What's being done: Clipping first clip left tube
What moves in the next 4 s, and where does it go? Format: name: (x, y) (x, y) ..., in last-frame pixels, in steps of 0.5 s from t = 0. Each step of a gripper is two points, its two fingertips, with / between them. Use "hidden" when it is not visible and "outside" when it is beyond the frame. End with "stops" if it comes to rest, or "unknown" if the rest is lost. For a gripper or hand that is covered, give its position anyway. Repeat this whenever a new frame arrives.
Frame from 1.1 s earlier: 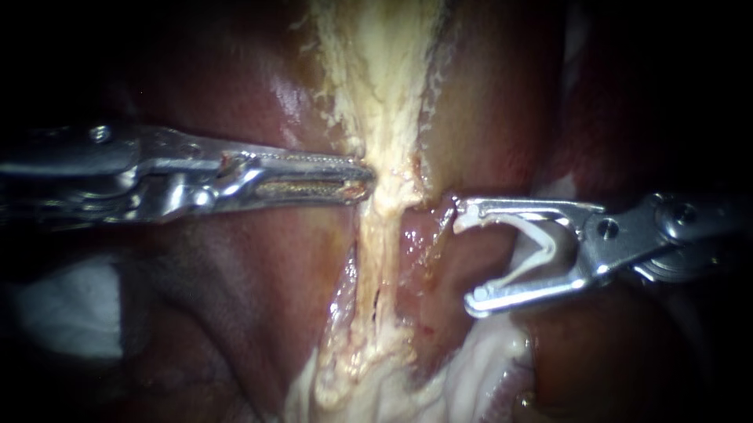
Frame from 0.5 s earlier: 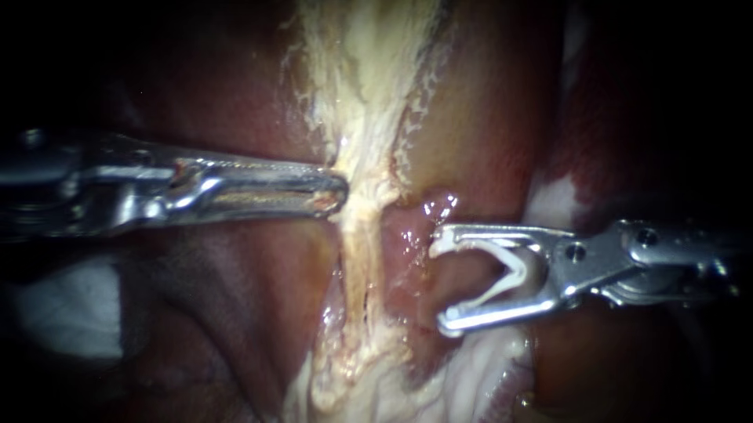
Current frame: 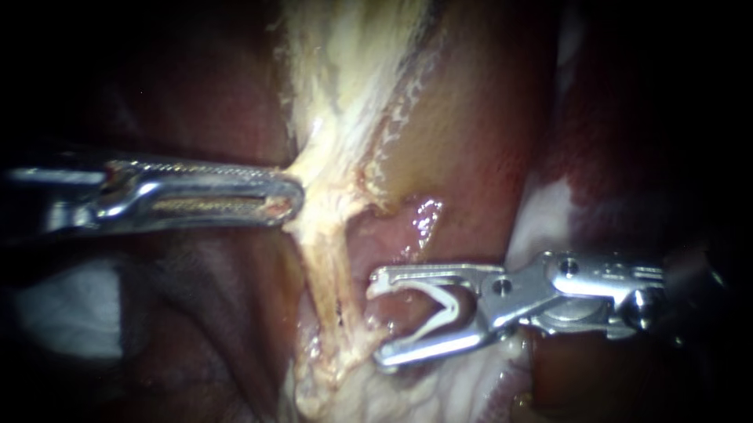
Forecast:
white surgical clip: (419, 314) (395, 327) (379, 326) (364, 326) (348, 330) (334, 342) (319, 351) stops
right gripper: (373, 275)/(378, 360) (352, 288)/(355, 372) (339, 288)/(339, 370) (326, 288)/(324, 368) (310, 294)/(309, 373) (288, 310)/(295, 389) (267, 324)/(280, 402) (269, 347)/(272, 365) (268, 347)/(272, 365)

